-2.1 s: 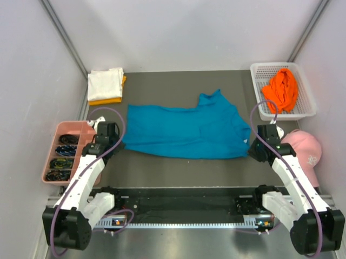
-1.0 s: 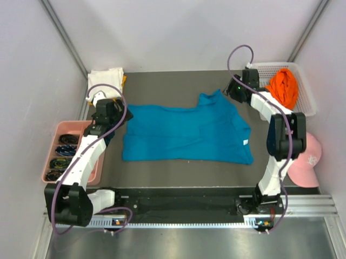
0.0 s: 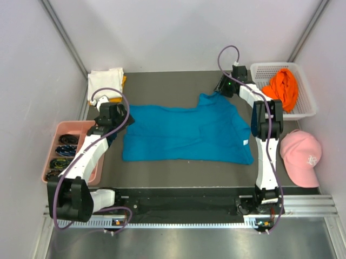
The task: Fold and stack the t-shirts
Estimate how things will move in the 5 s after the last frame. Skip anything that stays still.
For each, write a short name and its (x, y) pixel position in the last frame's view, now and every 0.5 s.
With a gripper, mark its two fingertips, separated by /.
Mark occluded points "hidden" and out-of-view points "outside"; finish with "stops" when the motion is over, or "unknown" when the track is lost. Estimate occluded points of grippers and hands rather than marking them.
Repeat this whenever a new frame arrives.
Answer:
robot's left gripper: (115, 128)/(130, 119) (115, 129)/(130, 120) (115, 130)/(130, 121) (121, 116)/(135, 107) (127, 107)/(137, 101) (125, 106)/(133, 101) (127, 106)/(131, 104) (129, 105)/(129, 105) (127, 103)/(127, 103) (124, 103)/(124, 103) (121, 109)/(121, 109)
robot's right gripper: (215, 91)/(220, 94) (215, 89)/(220, 92) (217, 92)/(217, 92) (217, 92)/(217, 92) (217, 92)/(217, 92) (217, 92)/(217, 92) (217, 92)/(217, 92) (217, 92)/(217, 92) (219, 93)/(219, 93) (229, 81)/(229, 81) (237, 93)/(237, 93)

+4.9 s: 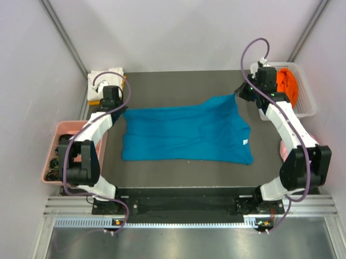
teal t-shirt: (191, 132) (190, 136) (189, 140) (189, 143) (189, 144) (189, 145) (192, 146) stops
robot's left gripper: (121, 108)/(121, 108) (123, 119)/(123, 119) (122, 126)/(122, 126) (122, 138)/(122, 138) (121, 139)/(121, 139) (122, 144)/(122, 144) (121, 150)/(124, 147) (117, 141)/(120, 137) (155, 137)/(159, 136) (198, 140)/(204, 143) (198, 140)/(203, 142)
robot's right gripper: (236, 92)/(236, 92) (240, 106)/(240, 106) (241, 126)/(241, 126) (241, 137)/(241, 137) (242, 140)/(242, 140) (242, 145)/(242, 145) (237, 151)/(247, 157) (239, 148)/(249, 155) (236, 151)/(246, 158) (235, 154)/(245, 161) (234, 167)/(240, 173)

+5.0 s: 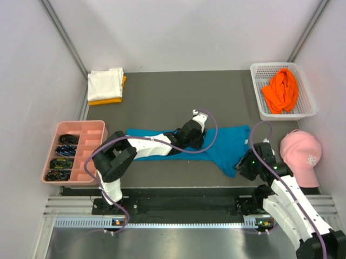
robot's left gripper: (198, 140)/(203, 142) (197, 139)/(203, 142) (195, 141)/(200, 143) (197, 136)/(206, 141) (209, 143)/(217, 148) (212, 150)/(219, 155) (212, 148)/(218, 154) (211, 148)/(217, 154) (214, 151)/(214, 151) (214, 145)/(214, 145) (207, 146)/(207, 146)
robot's right gripper: (234, 167)/(240, 172) (232, 172)/(237, 176) (232, 173)/(234, 174) (233, 174)/(233, 174) (233, 173)/(233, 173) (233, 173)/(233, 173) (233, 173)/(233, 173) (233, 173)/(233, 173) (233, 173)/(233, 173) (235, 163)/(235, 163) (234, 146)/(234, 146)

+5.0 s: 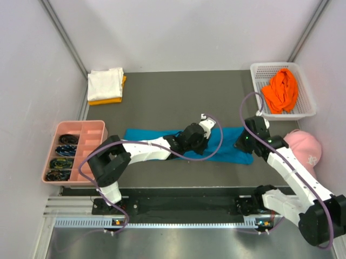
robot's left gripper: (207, 146)/(207, 146) (205, 148)/(205, 148) (205, 146)/(205, 146) (194, 135)/(207, 141) (174, 120)/(188, 123) (168, 128)/(181, 131) (168, 134)/(181, 137) stops
robot's right gripper: (235, 145)/(235, 145) (233, 139)/(233, 139) (231, 129)/(231, 129) (228, 126)/(228, 126) (227, 126)/(227, 126) (225, 121)/(232, 124) (238, 133)/(245, 137) (242, 143)/(246, 145) (241, 146)/(244, 148) (240, 144)/(246, 147) (241, 145)/(241, 145)

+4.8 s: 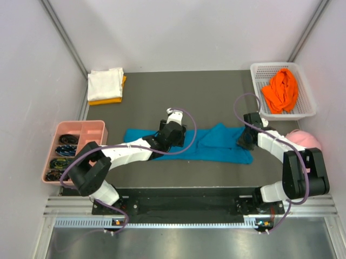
robot's left gripper: (169, 134)/(182, 137) (169, 134)/(182, 137) (169, 134)/(182, 137) (170, 135)/(182, 138) (170, 137)/(182, 140) (170, 141)/(182, 144) stops
robot's right gripper: (240, 145)/(243, 146) (241, 144)/(243, 145) (243, 144)/(243, 144) (246, 142)/(246, 142) (249, 144)/(249, 144) (249, 145)/(249, 145) (249, 145)/(250, 145) (248, 145)/(249, 146) (245, 144)/(249, 146) stops

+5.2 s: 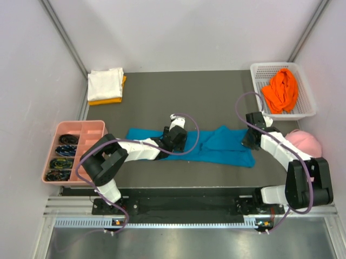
teal t-shirt: (191, 146) (192, 146) (192, 146) (192, 146) (192, 146) (192, 146) (192, 146) (191, 146) (189, 145) (187, 142) (184, 141)
robot's left gripper: (171, 141)/(181, 144) (171, 141)/(182, 144) (172, 141)/(182, 143) (168, 139)/(179, 141) (159, 127)/(170, 129) (155, 121)/(166, 121) (156, 119)/(167, 119) (153, 116)/(169, 117) (149, 123)/(165, 121) (146, 133)/(162, 130) (151, 143)/(168, 142)
robot's right gripper: (247, 145)/(247, 145) (251, 145)/(251, 145) (252, 145)/(254, 146) (248, 144)/(254, 146) (237, 152)/(242, 155) (232, 160)/(238, 163) (230, 163)/(237, 167) (225, 158)/(240, 166) (219, 144)/(234, 152) (214, 131)/(228, 139) (207, 118)/(220, 125)

